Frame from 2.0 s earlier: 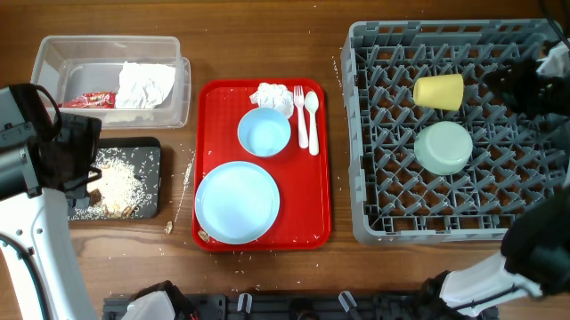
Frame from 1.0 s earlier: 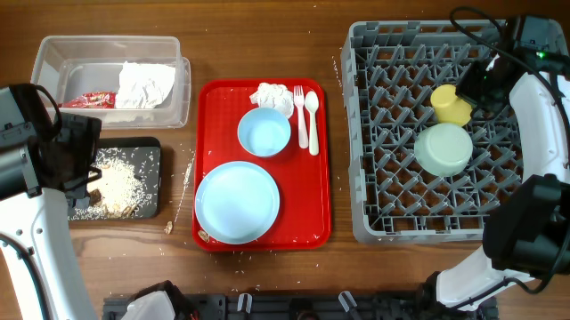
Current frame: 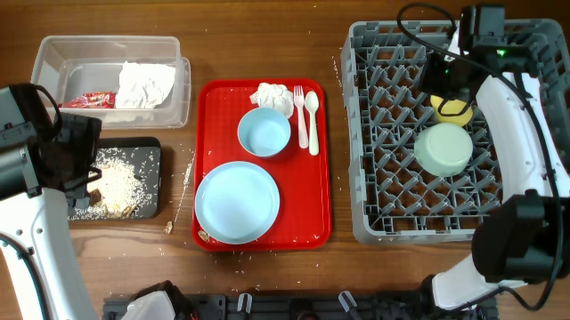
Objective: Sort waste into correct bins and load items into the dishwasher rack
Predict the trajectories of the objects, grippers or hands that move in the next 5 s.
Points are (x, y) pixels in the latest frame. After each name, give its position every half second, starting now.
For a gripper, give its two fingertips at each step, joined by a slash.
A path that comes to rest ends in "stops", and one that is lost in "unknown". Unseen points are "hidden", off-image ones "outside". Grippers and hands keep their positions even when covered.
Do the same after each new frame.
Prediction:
light blue bowl: (264, 132) (264, 132) (264, 132) (264, 132) (264, 132) hidden (392, 134) (370, 158) (380, 168) (385, 171) (388, 172)
robot's right gripper: (437, 80)/(437, 80) (460, 97)/(461, 98) (494, 100)/(494, 100) (280, 82)/(305, 75) (232, 145)/(251, 139) (255, 114)/(255, 113) (367, 124)/(367, 124) (364, 147)/(365, 148) (382, 154)/(382, 154) (398, 157)/(401, 162) (418, 160)/(419, 161)

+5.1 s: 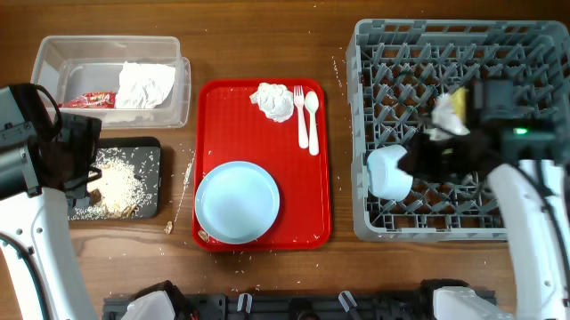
robot's right gripper: (398, 164)/(398, 164) (415, 184)/(415, 184) (399, 162)/(400, 162) (414, 160)/(414, 161) (309, 153)/(333, 151) (254, 163)/(292, 161) stops

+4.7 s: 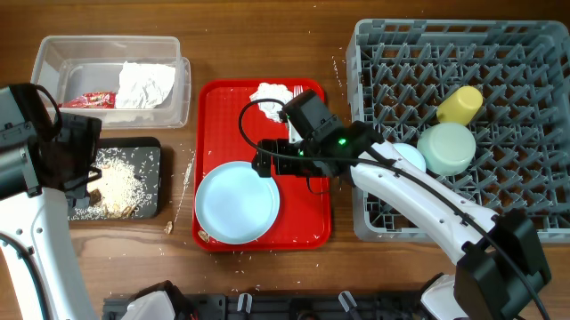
light blue plate: (237, 203) (237, 203) (237, 203) (237, 203) (237, 203) (237, 203) (237, 203) (237, 203) (235, 200) (239, 175) (248, 137)
robot's right gripper: (254, 163)/(294, 163) (254, 162)/(294, 162) (254, 162)/(294, 162) (255, 162)/(295, 160) (254, 127)/(297, 115) (256, 106)/(285, 99) (265, 149)/(290, 145) (266, 183)/(290, 177) (270, 186)/(280, 185) (275, 184)/(276, 184) (294, 134)/(294, 134)

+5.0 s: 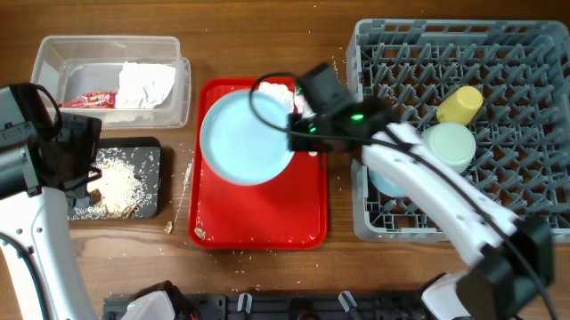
light blue plate: (248, 137) (335, 91) (422, 44) (411, 76) stops
robot's right gripper: (294, 134)/(294, 134) (442, 74)/(443, 75) (453, 62)/(453, 62) (394, 59)/(434, 68) (335, 74)/(387, 73) (300, 94)/(337, 96) (289, 109)/(311, 110) (296, 100)/(313, 101) (289, 104)/(306, 104) (294, 109)/(308, 109) (298, 111)/(307, 111)

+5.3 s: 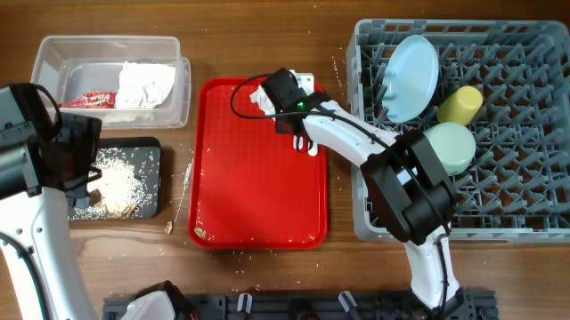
white plastic fork: (298, 117) (320, 105) (374, 76) (370, 106) (369, 118) stops
white plastic spoon: (313, 122) (313, 122) (313, 122) (313, 122) (312, 122) (312, 122) (311, 123) (341, 100) (380, 84) (374, 114) (374, 114)
robot's right gripper: (300, 113)/(304, 113) (302, 95)/(306, 96) (376, 65)/(380, 66) (365, 72)/(382, 72) (308, 97)/(326, 97) (307, 115)/(322, 116) (311, 113)/(319, 114) (327, 74)/(331, 75) (385, 55)/(390, 56) (362, 69)/(395, 72) (420, 59)/(475, 78)

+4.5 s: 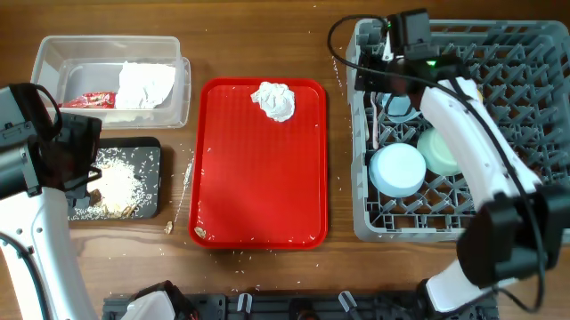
robot's left gripper: (82, 185)/(92, 133) (82, 185)/(92, 133) (82, 185)/(92, 132) (89, 184)/(98, 132) (206, 120)/(242, 91) (255, 101)/(294, 90) (258, 108)/(284, 99) (263, 113)/(279, 107) (269, 113)/(269, 113) (238, 67)/(238, 67) (130, 62)/(133, 59)
robot's right gripper: (361, 66)/(398, 70) (427, 61)/(482, 84) (500, 78)/(538, 124) (479, 80)/(517, 120) (476, 78)/(513, 117) stops

